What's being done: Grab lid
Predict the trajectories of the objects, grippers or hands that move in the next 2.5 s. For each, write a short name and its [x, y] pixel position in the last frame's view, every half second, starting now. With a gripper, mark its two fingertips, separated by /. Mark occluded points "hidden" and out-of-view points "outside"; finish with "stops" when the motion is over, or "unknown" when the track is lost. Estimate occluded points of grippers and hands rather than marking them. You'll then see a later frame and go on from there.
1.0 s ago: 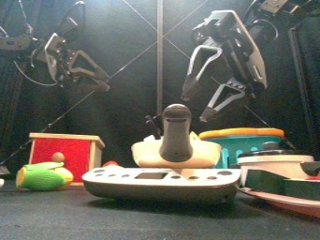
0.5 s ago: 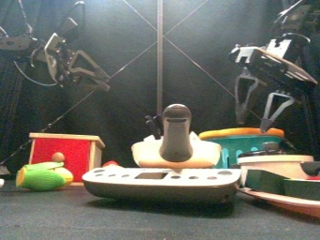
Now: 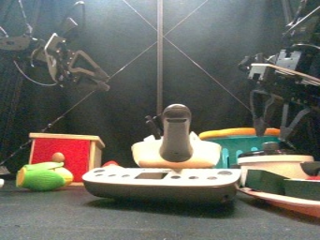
black pot lid: [271, 151] [271, 151] [271, 151] [271, 151] [266, 147] [260, 141]
cream pot with dark handles: [277, 171] [277, 171] [277, 171] [277, 171] [271, 171] [264, 171]
robot's right gripper: [256, 132]/[282, 137] [256, 140]/[279, 144] [257, 142]/[279, 146] [258, 142]/[276, 145] [248, 130]/[264, 135] [245, 127]/[261, 132]

